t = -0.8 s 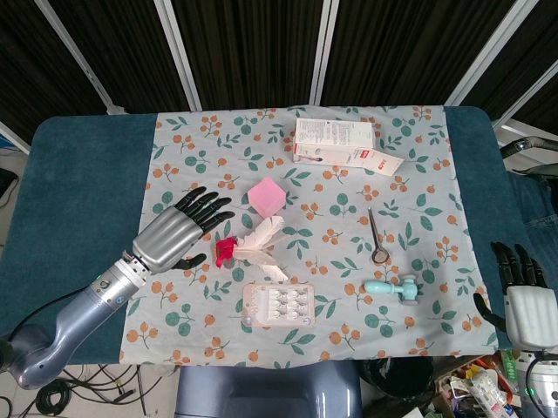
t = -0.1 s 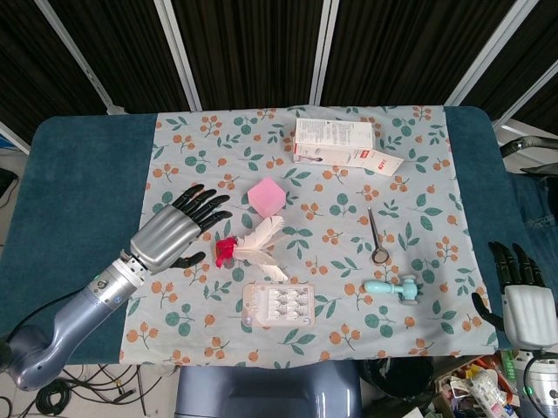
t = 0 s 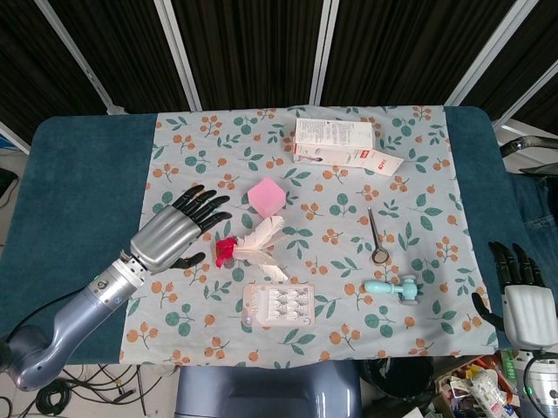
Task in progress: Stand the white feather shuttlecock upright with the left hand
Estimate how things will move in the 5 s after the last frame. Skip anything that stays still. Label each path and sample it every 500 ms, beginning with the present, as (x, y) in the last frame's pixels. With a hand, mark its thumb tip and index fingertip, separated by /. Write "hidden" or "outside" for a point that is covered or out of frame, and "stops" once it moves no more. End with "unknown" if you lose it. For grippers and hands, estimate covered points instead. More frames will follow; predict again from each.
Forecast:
white feather shuttlecock with red base: (252, 248) (252, 248) (252, 248) (252, 248) (252, 248) (252, 248) (251, 247) (251, 246) (246, 246) (229, 243) (214, 241)
left robot hand: (204, 254)/(231, 215) (205, 259)/(229, 222) (217, 269)/(237, 236) (235, 272)/(250, 244) (255, 271)/(266, 250) (264, 266)/(271, 253) (263, 260)/(267, 255) (262, 257)/(264, 254) (250, 249)/(252, 247) (216, 241)/(219, 237) (189, 237)/(193, 227)

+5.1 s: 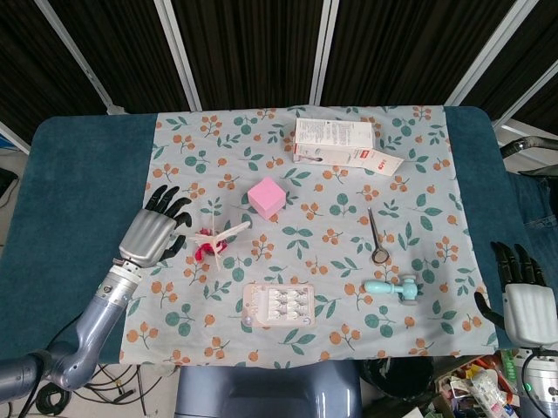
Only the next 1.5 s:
left robot hand: (184, 236)/(189, 226) (159, 232)/(170, 188) (103, 225)/(106, 173) (64, 249)/(62, 198)

